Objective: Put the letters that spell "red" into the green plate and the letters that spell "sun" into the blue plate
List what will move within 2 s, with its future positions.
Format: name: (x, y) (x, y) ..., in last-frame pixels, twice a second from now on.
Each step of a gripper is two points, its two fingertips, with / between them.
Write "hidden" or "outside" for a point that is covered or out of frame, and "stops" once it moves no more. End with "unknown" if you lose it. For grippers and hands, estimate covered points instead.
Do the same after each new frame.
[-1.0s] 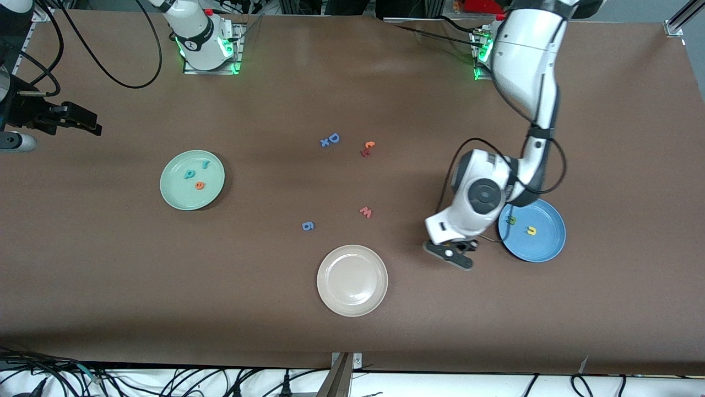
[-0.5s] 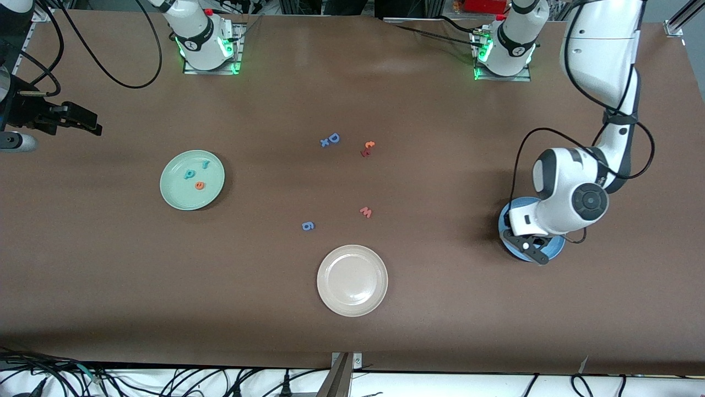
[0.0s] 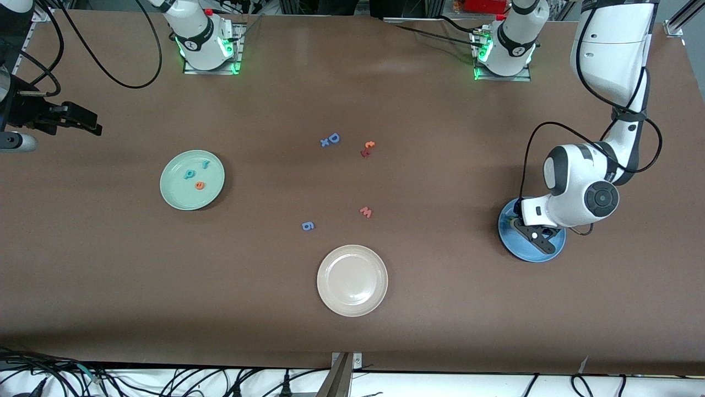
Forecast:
robot's left gripper: (519, 218)/(528, 225) (522, 209)/(549, 228) (535, 182)/(570, 198) (566, 167)/(607, 180) (569, 155)/(612, 163)

